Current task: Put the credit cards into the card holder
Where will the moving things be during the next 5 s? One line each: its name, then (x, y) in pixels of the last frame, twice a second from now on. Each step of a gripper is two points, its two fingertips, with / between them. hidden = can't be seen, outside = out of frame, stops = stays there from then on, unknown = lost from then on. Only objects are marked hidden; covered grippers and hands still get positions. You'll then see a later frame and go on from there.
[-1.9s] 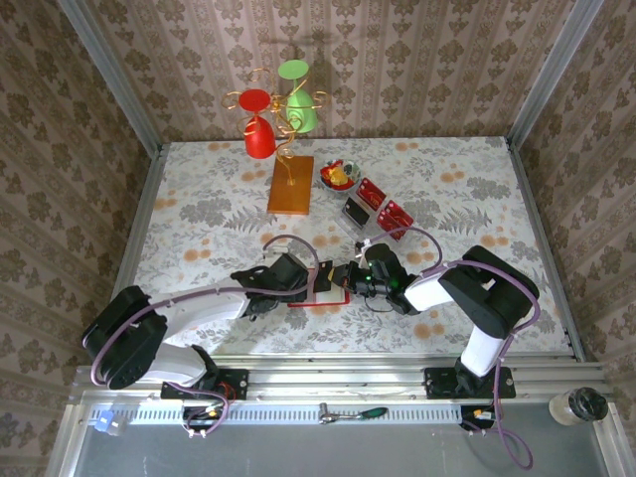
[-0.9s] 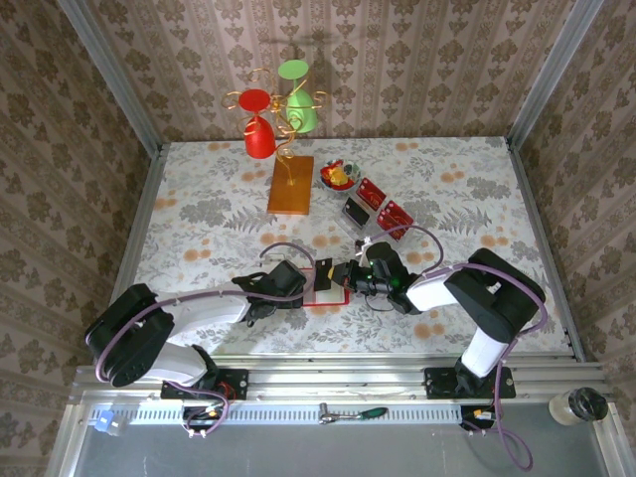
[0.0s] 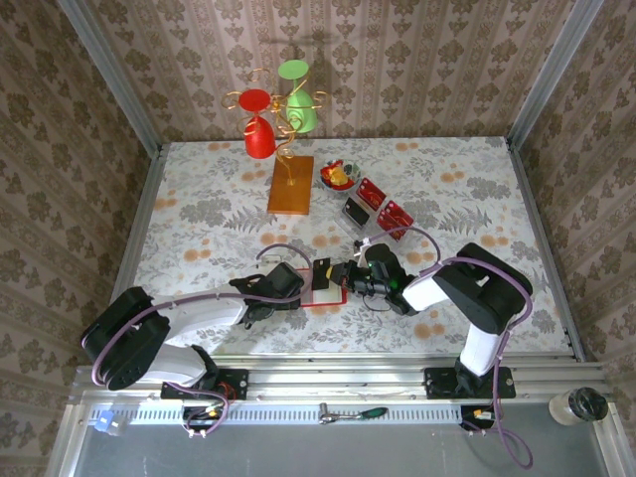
black credit card: (321, 274) (319, 276) (317, 277) (317, 280) (317, 284) (317, 286) (314, 286) (312, 286) (310, 286) (307, 286) (302, 287)
robot's left gripper: (255, 289)/(289, 290) (254, 289)/(289, 290) (254, 289)/(289, 290) (254, 289)/(288, 290) (253, 290)/(288, 290) (253, 290)/(288, 290) (253, 290)/(288, 290) (250, 288)/(285, 287) (242, 291)/(277, 288) stops
robot's right gripper: (328, 273)/(328, 273) (327, 273)/(327, 273) (324, 276)/(324, 276) (324, 279)/(324, 279) (324, 285)/(324, 285) (325, 287)/(325, 287) (322, 287)/(322, 287) (317, 283)/(328, 284) (318, 278)/(319, 278) (312, 286)/(312, 286) (309, 286)/(309, 286)

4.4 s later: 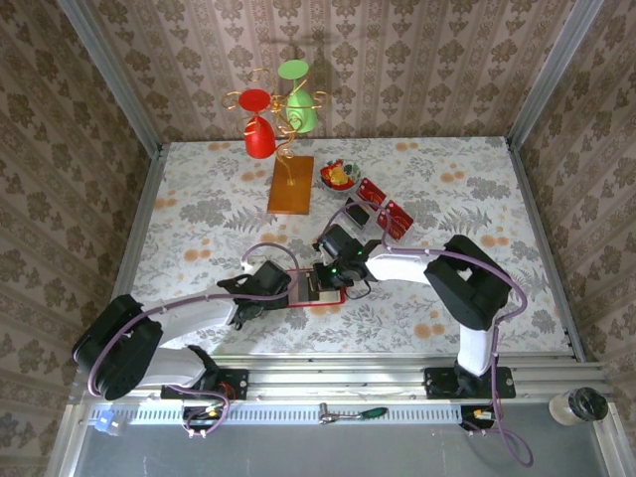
black credit card: (308, 286) (303, 287) (302, 287) (300, 287) (299, 287) stops
robot's left gripper: (242, 292)/(277, 290) (243, 292)/(278, 290) (244, 292)/(278, 289) (244, 292)/(278, 289) (243, 291)/(278, 288) (237, 289)/(272, 285) (238, 292)/(273, 289) (239, 291)/(274, 288) (240, 290)/(275, 287) (237, 286)/(272, 283) (245, 279)/(280, 277)
robot's right gripper: (315, 286)/(315, 286) (308, 287)/(308, 287) (314, 281)/(314, 281) (309, 281)/(309, 281) (307, 279)/(307, 279) (310, 279)/(310, 279) (309, 287)/(309, 287) (308, 289)/(308, 289) (306, 289)/(306, 289) (313, 265)/(320, 264) (333, 259)/(344, 258)

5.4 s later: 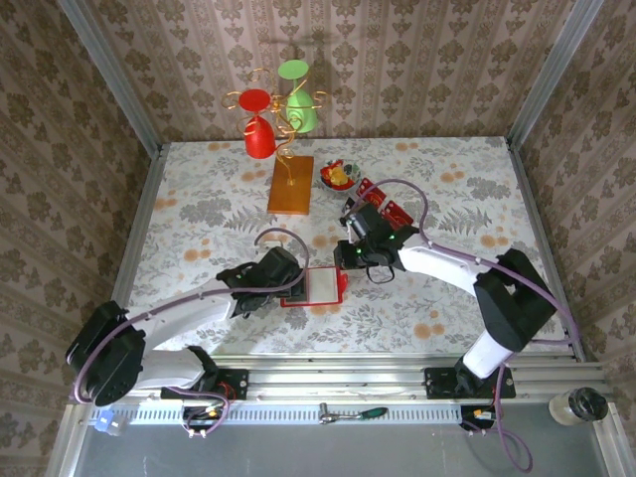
robot's left gripper: (259, 276)/(295, 276) (268, 278)/(303, 280) (270, 280)/(305, 282) (275, 279)/(310, 281) (276, 283)/(309, 285) (275, 286)/(307, 287) (274, 286)/(307, 288) (274, 286)/(307, 287) (268, 281)/(302, 281) (240, 285)/(275, 281) (237, 285)/(272, 280)
robot's right gripper: (337, 259)/(339, 259) (329, 272)/(329, 272) (326, 274)/(326, 274) (322, 277)/(322, 277) (321, 277)/(323, 277) (322, 274)/(333, 275) (321, 275)/(330, 278) (316, 275)/(326, 279) (307, 271)/(319, 274) (284, 273)/(300, 277) (280, 279)/(297, 283)

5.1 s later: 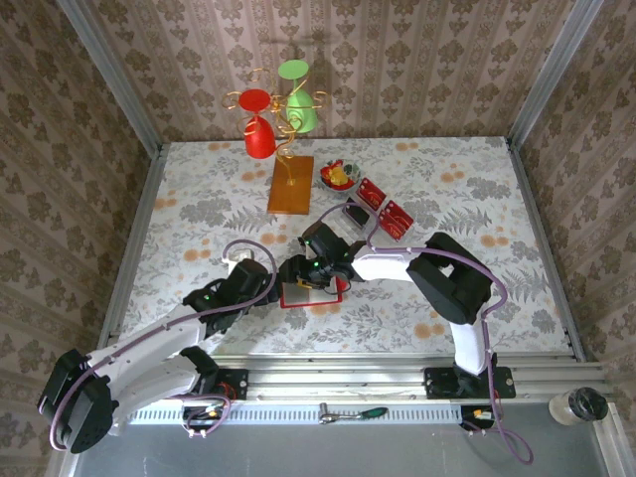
red credit card: (393, 222) hidden hidden hidden (393, 223) (392, 222) (382, 218) (349, 238) (317, 275) (309, 279) (306, 283)
robot's left gripper: (237, 284)/(272, 280) (242, 285)/(277, 280) (257, 282)/(291, 280) (256, 286)/(290, 285) (252, 292)/(287, 290) (252, 292)/(286, 291) (251, 292)/(286, 291) (248, 292)/(282, 290) stops
robot's right gripper: (281, 279)/(297, 283) (294, 264)/(308, 268) (337, 224)/(354, 226) (378, 211)/(394, 208) (388, 217)/(397, 214) (390, 217)/(391, 217) (386, 210)/(386, 210) (345, 232)/(345, 232) (322, 270)/(322, 270) (314, 272)/(314, 272) (312, 277)/(312, 277)

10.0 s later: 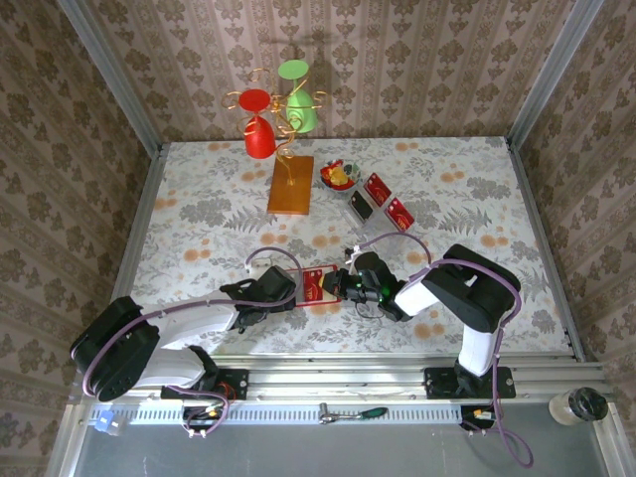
red credit card: (313, 285) (310, 285) (307, 286) (306, 286) (301, 287) (295, 288) stops
robot's left gripper: (250, 294)/(285, 291) (250, 294)/(284, 291) (249, 294)/(284, 291) (249, 294)/(284, 291) (249, 295)/(283, 291) (238, 290)/(272, 284) (233, 297)/(267, 290) stops
robot's right gripper: (321, 282)/(321, 282) (316, 282)/(316, 282) (311, 280)/(320, 282) (314, 274)/(315, 274) (310, 283)/(310, 283) (304, 283)/(304, 283) (304, 283)/(304, 283) (301, 287)/(301, 287) (295, 291)/(295, 291) (299, 284)/(299, 284) (303, 285)/(303, 285)

